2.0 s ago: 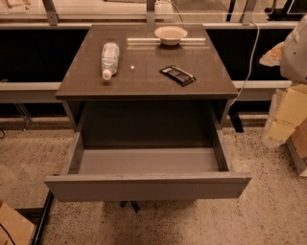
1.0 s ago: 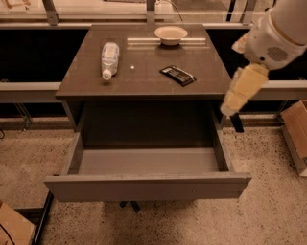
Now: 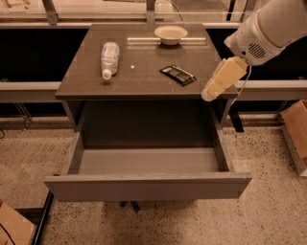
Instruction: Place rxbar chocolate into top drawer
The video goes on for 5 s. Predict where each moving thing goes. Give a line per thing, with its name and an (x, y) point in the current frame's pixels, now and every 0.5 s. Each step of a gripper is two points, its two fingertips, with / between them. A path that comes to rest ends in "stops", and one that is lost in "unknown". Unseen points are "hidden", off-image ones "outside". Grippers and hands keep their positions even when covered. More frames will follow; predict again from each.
robot gripper with yellow fingers: (207, 99)/(204, 94) (191, 83)/(189, 78) (182, 79)/(182, 74) (174, 81)/(175, 74) (163, 80)/(166, 71) (161, 77)/(164, 69) (160, 77)/(165, 69) (162, 78)/(168, 69) (163, 78)/(171, 68) (167, 76)/(173, 68) (170, 74)/(174, 68)

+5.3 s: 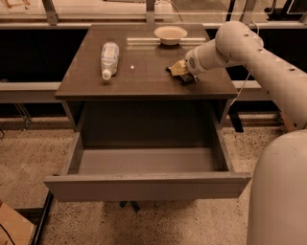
black chocolate rxbar: (182, 75) (182, 75) (182, 75) (182, 75) (182, 75) (182, 75) (181, 75) (181, 75) (180, 71) (192, 70) (207, 75)
robot gripper with yellow fingers: (173, 73)/(175, 68) (173, 73)/(175, 68) (173, 73)/(175, 68) (173, 73)/(175, 68) (165, 76)/(172, 68) (158, 79)/(170, 68) (166, 76)/(173, 68) (170, 74)/(173, 68) (170, 68)/(173, 64) (181, 67)/(183, 62) (196, 71)/(198, 66)

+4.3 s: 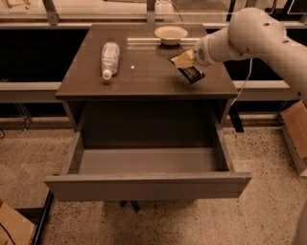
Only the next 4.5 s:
black chocolate rxbar: (187, 69) (202, 74) (214, 85) (220, 103) (216, 112) (202, 122) (186, 134) (172, 148) (169, 154) (168, 156)
robot gripper with yellow fingers: (177, 65)/(178, 61) (191, 69)/(193, 64) (202, 81)/(203, 76) (208, 100)/(206, 94) (204, 111)/(202, 104) (190, 120)/(188, 114) (175, 132)/(173, 127) (162, 145)/(161, 140) (159, 151)/(158, 146) (159, 153)/(157, 147)

